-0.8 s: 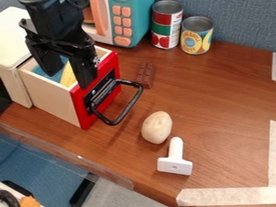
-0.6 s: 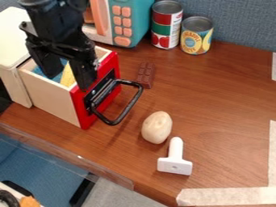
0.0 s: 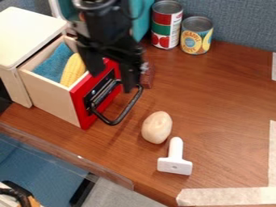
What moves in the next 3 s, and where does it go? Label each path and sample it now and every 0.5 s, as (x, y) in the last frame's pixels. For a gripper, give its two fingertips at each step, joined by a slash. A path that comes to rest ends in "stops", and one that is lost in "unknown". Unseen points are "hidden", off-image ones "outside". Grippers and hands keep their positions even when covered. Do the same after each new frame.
robot gripper: (97, 74)/(128, 91) (130, 74)/(161, 90) (148, 82)/(178, 97) (166, 90)/(196, 105) (176, 94)/(205, 108) (175, 101)/(203, 115) (176, 102)/(203, 117)

